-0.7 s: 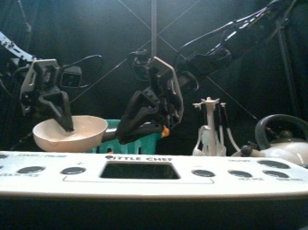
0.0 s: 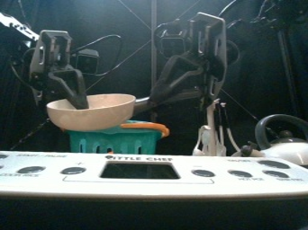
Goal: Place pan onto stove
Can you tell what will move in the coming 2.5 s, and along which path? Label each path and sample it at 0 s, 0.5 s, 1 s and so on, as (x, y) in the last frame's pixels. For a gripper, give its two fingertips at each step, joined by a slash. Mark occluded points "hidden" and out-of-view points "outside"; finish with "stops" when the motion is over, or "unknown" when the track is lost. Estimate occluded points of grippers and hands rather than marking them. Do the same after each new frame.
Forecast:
beige pan with dark handle: (105, 110) (131, 112) (145, 113) (154, 123) (161, 138) (154, 134)
left gripper: (85, 109)/(76, 119) (105, 114)/(94, 126) (116, 88)/(108, 104) (116, 61)/(114, 82) (112, 70)/(112, 93) (110, 73)/(111, 95)
right gripper: (151, 107)/(151, 102) (195, 109)/(192, 114) (216, 114)/(213, 122) (225, 122)/(223, 129) (242, 131)/(236, 141) (253, 137)/(244, 150)

